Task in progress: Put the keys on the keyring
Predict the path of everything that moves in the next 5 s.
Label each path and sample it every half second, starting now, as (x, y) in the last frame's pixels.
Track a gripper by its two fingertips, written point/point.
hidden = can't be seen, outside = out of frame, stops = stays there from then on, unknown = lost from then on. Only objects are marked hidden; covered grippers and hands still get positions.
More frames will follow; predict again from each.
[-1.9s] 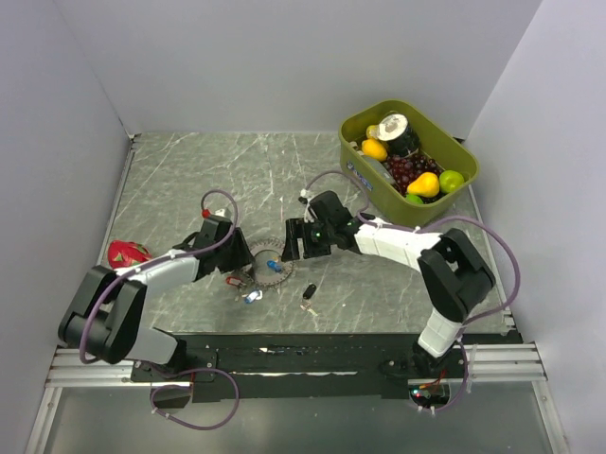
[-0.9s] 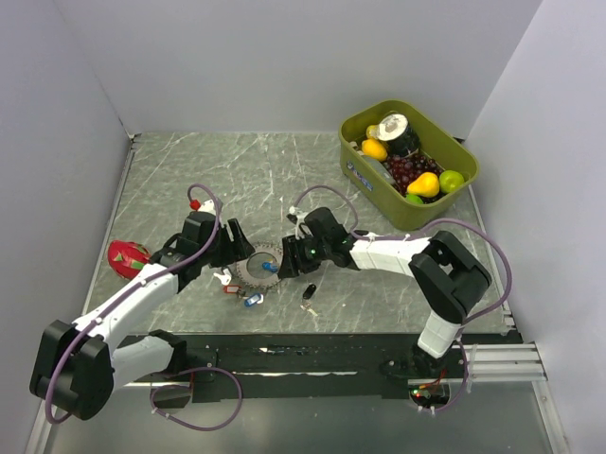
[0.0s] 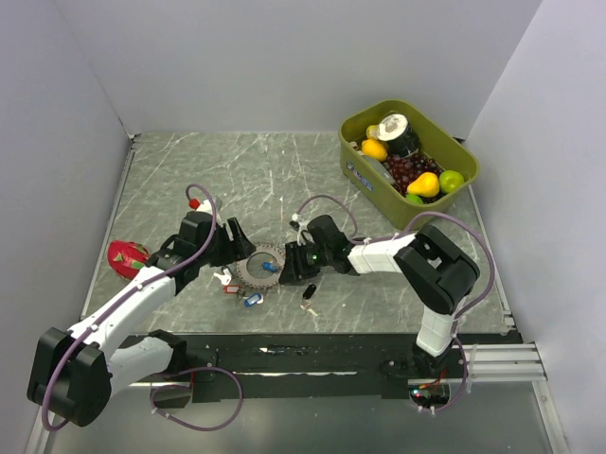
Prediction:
metal keyring disc with tagged keys: (261, 266) (261, 266) (271, 270) (301, 277) (303, 284) (291, 285) (288, 283) (287, 280) (291, 278) (280, 287) (273, 287)
robot's left gripper: (233, 253)/(254, 248) (233, 252)/(254, 247) (239, 238)/(259, 238) (266, 234)/(273, 247) (272, 250)/(273, 268) (281, 257)/(281, 268) (289, 258)/(289, 263) (292, 261)/(292, 261) (284, 258)/(284, 258) (269, 279)/(269, 279) (265, 282)/(265, 282)
robot's right gripper: (280, 281)/(288, 278) (283, 281)/(283, 281) (289, 268)/(289, 268) (289, 255)/(289, 255) (293, 259)/(293, 259) (292, 262)/(292, 262) (292, 263)/(292, 263) (293, 262)/(293, 261) (315, 250)/(322, 219) (313, 252)/(320, 224) (310, 254)/(316, 228)

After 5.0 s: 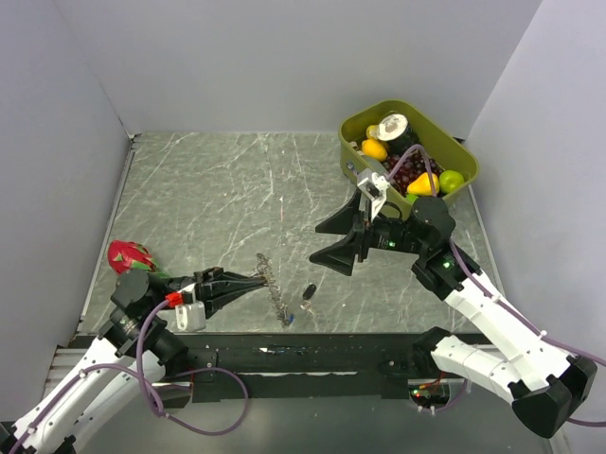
metal keyring disc with tagged keys: (273, 287) (277, 292) (280, 285) (285, 264) (263, 267) (263, 271) (274, 262) (287, 250) (289, 256) (287, 262) (284, 264)
robot's left gripper: (266, 282)/(266, 282) (275, 277)/(275, 277) (279, 272)/(279, 272) (283, 251)/(283, 251) (260, 257)/(260, 257) (252, 256)/(252, 256) (272, 246)/(272, 246) (291, 224)/(291, 224) (286, 270)/(286, 270) (268, 257)/(292, 268) (229, 233)/(256, 228)
robot's right gripper: (310, 255)/(315, 228) (307, 257)/(313, 231) (305, 264)/(311, 241) (302, 267)/(311, 247) (301, 270)/(309, 252) (298, 269)/(307, 252) (298, 269)/(307, 252) (300, 271)/(310, 254) (301, 275)/(311, 259) (301, 275)/(313, 259) (298, 277)/(314, 265)

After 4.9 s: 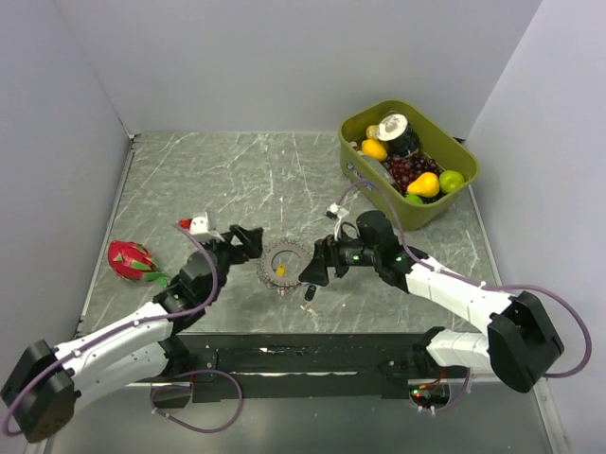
metal keyring disc with tagged keys: (284, 264) (283, 265) (282, 265) (277, 269) (272, 272) (269, 272) stops
robot's left gripper: (233, 232)/(260, 228) (242, 246)/(266, 239) (258, 252)/(280, 246) (258, 266)/(278, 260) (237, 281)/(263, 271) (238, 274)/(264, 266) (245, 267)/(270, 260) stops
robot's right gripper: (299, 277)/(314, 264) (289, 274)/(311, 267) (291, 269)/(316, 270) (281, 262)/(305, 262) (274, 261)/(299, 257) (283, 277)/(302, 266) (292, 287)/(301, 284) (291, 291)/(299, 289) (289, 285)/(292, 285) (285, 284)/(289, 282) (288, 284)/(299, 280)

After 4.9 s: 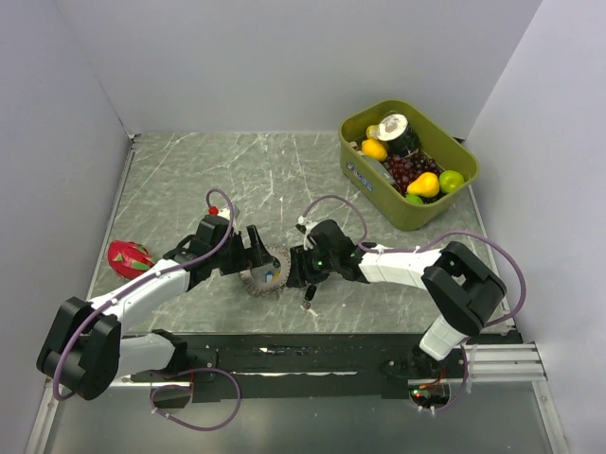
robot's right gripper: (287, 284)/(298, 280) (282, 286)/(293, 282) (284, 284)/(286, 283) (282, 283)/(296, 277) (281, 286)/(293, 280) (275, 287)/(284, 283) (279, 288)/(282, 286) (274, 283)/(274, 283) (274, 290)/(277, 288) (272, 279)/(281, 274) (284, 261)/(295, 258)

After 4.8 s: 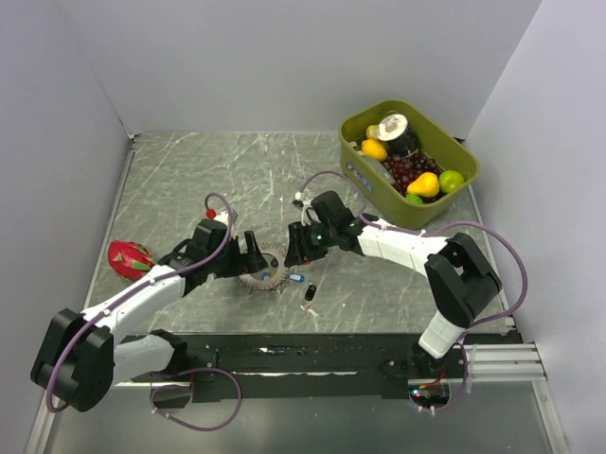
robot's left gripper: (239, 269)/(266, 264) (229, 261)/(255, 253) (235, 266)/(257, 258) (238, 260)/(260, 252) (233, 252)/(256, 245) (233, 249)/(255, 243) (232, 249)/(255, 243) (232, 255)/(254, 249) (232, 256)/(255, 250) (235, 260)/(257, 254) (236, 261)/(258, 256)
robot's right gripper: (285, 265)/(294, 262) (286, 256)/(297, 254) (285, 257)/(296, 256) (283, 272)/(294, 271) (284, 271)/(294, 269) (281, 283)/(289, 280) (281, 284)/(287, 282) (282, 282)/(282, 282) (276, 278)/(281, 276) (280, 278)/(288, 275) (271, 285)/(281, 279)

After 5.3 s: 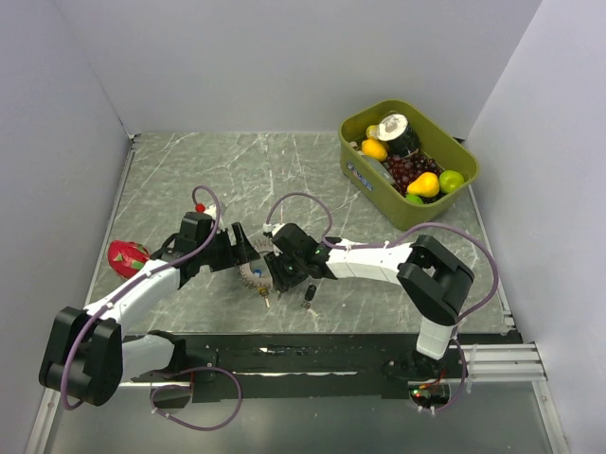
robot's left gripper: (236, 262)/(258, 256) (236, 263)/(258, 257) (236, 262)/(258, 256) (235, 262)/(257, 256) (236, 262)/(258, 256) (252, 269)/(269, 266) (266, 274)/(275, 272) (267, 282)/(273, 281) (272, 283)/(272, 283) (270, 281)/(270, 281) (263, 280)/(263, 280)
robot's right gripper: (275, 287)/(285, 281) (274, 286)/(282, 282) (276, 287)/(281, 285) (274, 284)/(287, 276) (269, 283)/(281, 276) (274, 277)/(286, 272) (279, 280)/(290, 276) (287, 276)/(299, 273) (290, 273)/(302, 270) stops

